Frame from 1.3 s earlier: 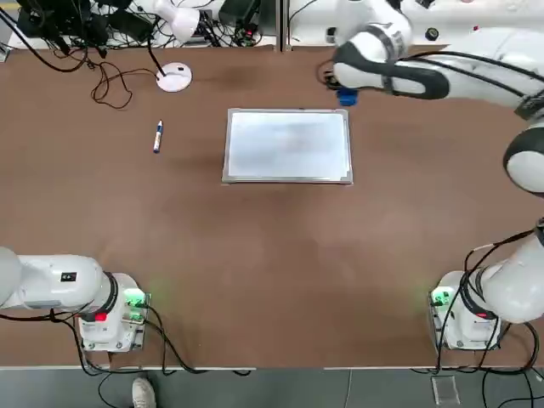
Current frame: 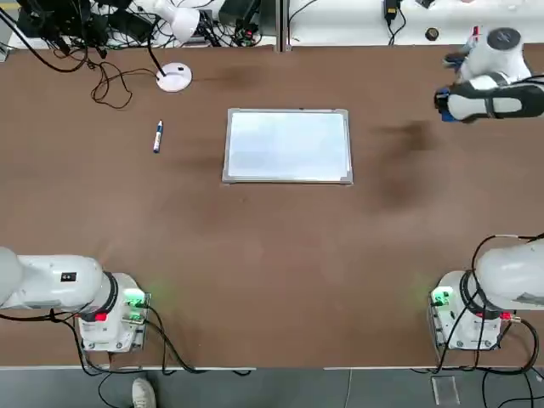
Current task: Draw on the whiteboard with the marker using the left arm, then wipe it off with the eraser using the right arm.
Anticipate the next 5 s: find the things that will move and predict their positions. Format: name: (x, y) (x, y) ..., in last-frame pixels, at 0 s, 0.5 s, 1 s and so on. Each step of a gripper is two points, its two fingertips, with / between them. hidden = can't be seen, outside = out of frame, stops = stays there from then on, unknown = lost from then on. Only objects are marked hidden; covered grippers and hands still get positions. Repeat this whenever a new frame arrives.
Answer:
blue eraser: (449, 105) (446, 114) (444, 124) (442, 131) stops
right gripper: (439, 104)/(461, 105) (436, 113)/(458, 114) (434, 122)/(456, 123) (433, 129)/(455, 130) (433, 126)/(458, 127) (434, 123)/(461, 125) (441, 110)/(473, 111) (448, 74)/(485, 72) (471, 47)/(509, 44) (483, 31)/(522, 32) (490, 20)/(531, 22)

